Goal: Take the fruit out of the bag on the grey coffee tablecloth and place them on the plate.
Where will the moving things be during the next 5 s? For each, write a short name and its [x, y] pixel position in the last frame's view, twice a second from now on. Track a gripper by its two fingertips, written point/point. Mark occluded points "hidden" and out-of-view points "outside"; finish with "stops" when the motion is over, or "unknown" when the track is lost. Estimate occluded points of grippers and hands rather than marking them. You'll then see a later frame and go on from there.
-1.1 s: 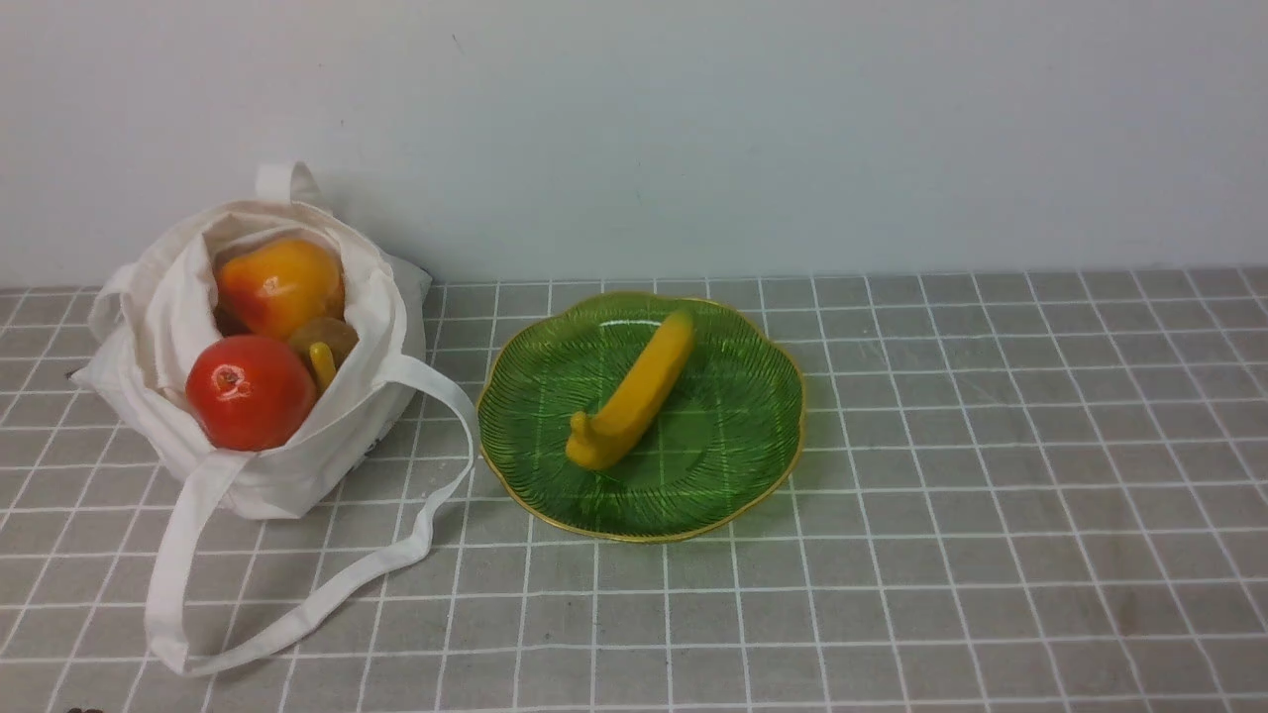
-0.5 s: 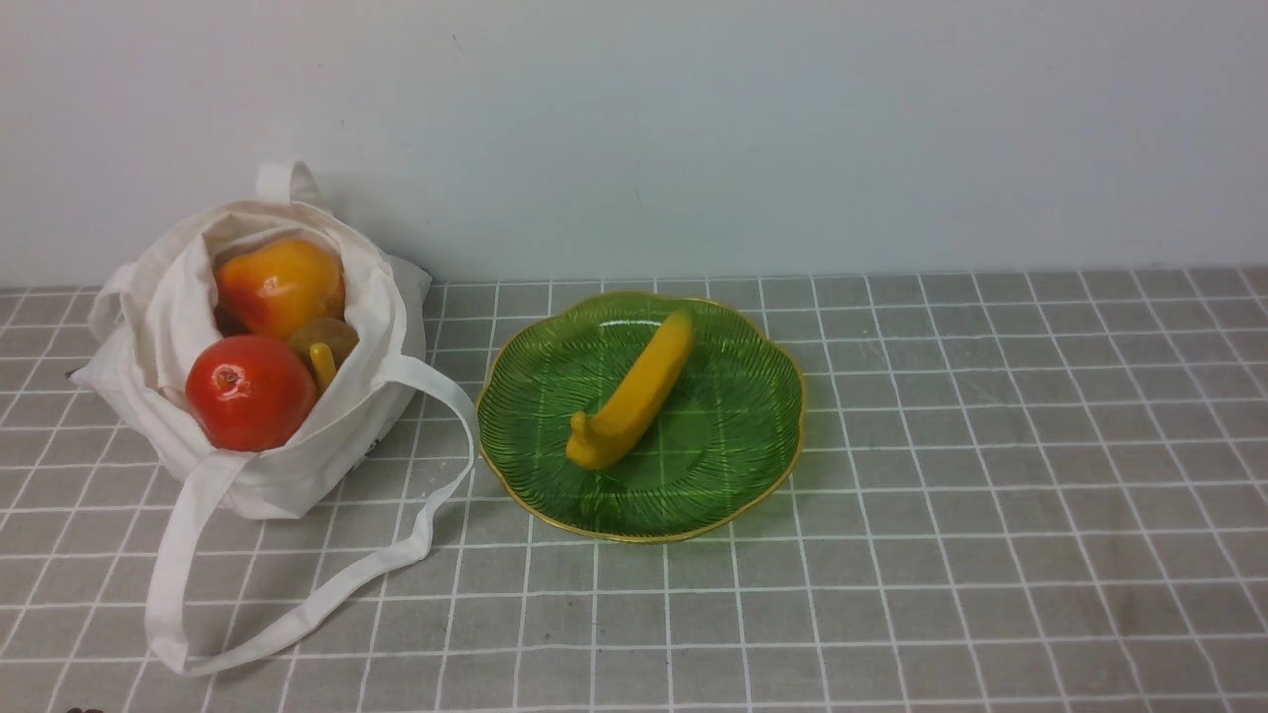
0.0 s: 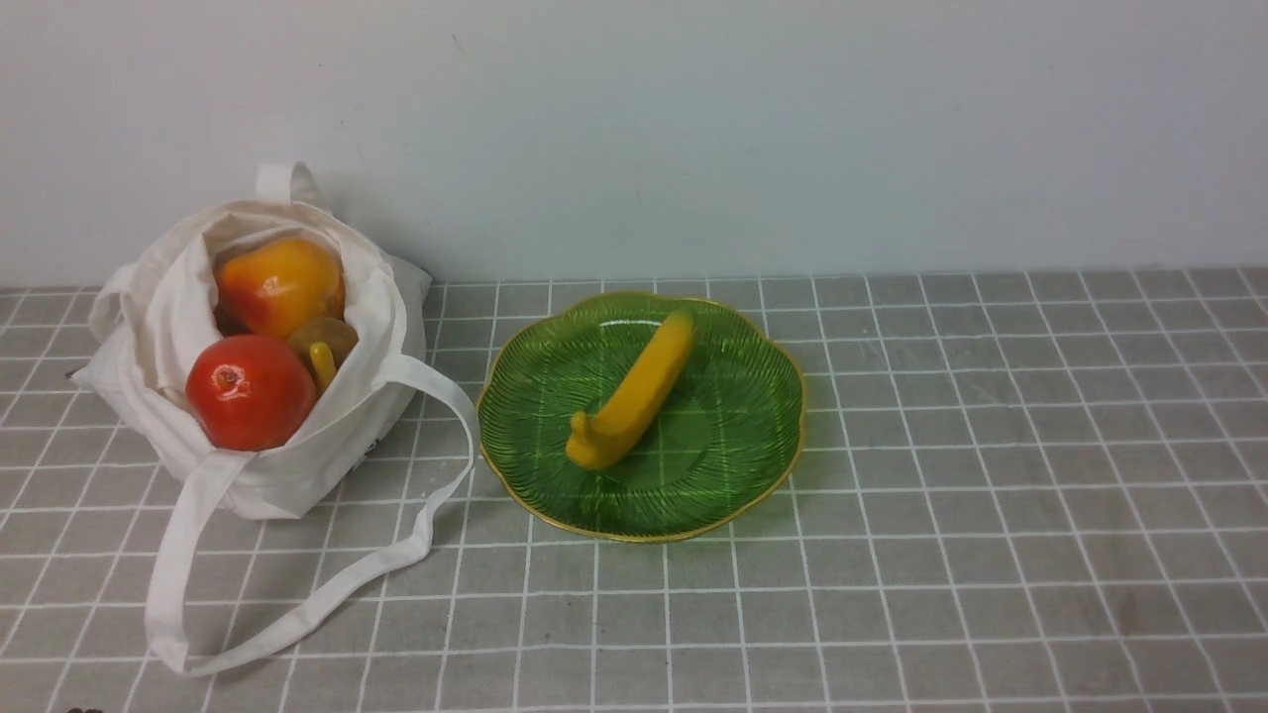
red tomato: [250, 392] [250, 392] [250, 392] [250, 392] [250, 392] [250, 392] [244, 406] [233, 393] [338, 395] [452, 399] [554, 409]
robot's left gripper: outside [77, 656]/[78, 656] outside [225, 357]/[225, 357] [191, 320]/[203, 319] [188, 335]/[291, 337] [202, 376]/[300, 387] [200, 370]/[286, 379] [343, 199]/[430, 210] [516, 322]/[589, 333] [522, 353]/[601, 368]

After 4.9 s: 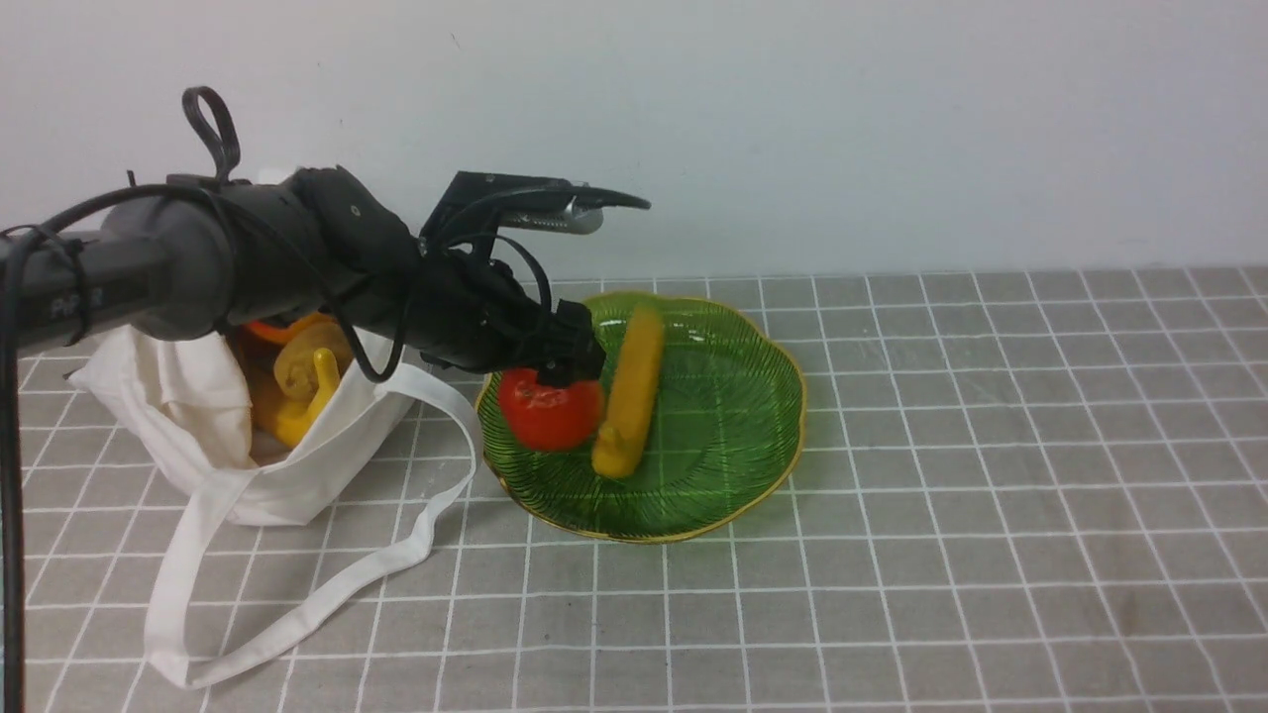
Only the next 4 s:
red tomato: [551, 402] [584, 446] [652, 459] [638, 465] stops
robot's left gripper: [522, 353]/[600, 367] [512, 250]/[544, 258] [313, 79]/[313, 79] [104, 433]/[104, 433] [19, 441]/[19, 441] [7, 639]/[7, 639] outside stops

